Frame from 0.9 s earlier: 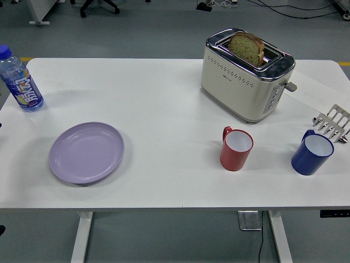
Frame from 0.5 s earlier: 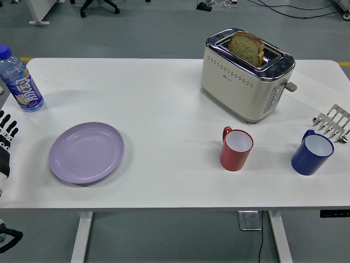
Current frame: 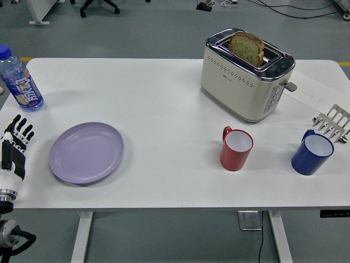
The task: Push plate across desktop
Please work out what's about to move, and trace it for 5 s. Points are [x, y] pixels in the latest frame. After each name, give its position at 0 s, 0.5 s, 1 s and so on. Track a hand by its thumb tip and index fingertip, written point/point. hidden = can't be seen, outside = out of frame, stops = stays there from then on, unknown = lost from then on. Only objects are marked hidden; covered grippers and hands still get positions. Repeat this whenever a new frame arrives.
purple plate: [86, 153] [86, 153] [87, 153] [90, 153] [103, 152] [115, 151] [125, 151] [135, 152] [145, 154] [157, 158] [169, 163]
black and white robot hand: [11, 125]/[20, 116] [25, 128]/[33, 118] [35, 133]/[41, 122] [44, 132]/[50, 122] [57, 129]/[64, 119] [67, 124]/[74, 114] [77, 123]/[84, 112] [88, 123]/[95, 112] [99, 124]/[107, 114] [112, 126]/[121, 116] [125, 126]/[135, 116]

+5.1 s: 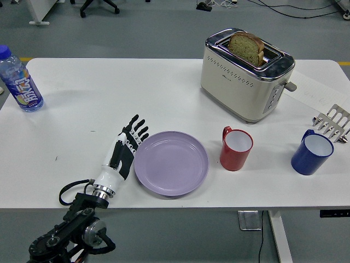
black and white robot hand: [128, 126]/[138, 116] [138, 127]/[148, 116] [131, 120]/[141, 108] [72, 96]/[81, 84] [24, 104]/[31, 93] [0, 108]/[0, 96] stops

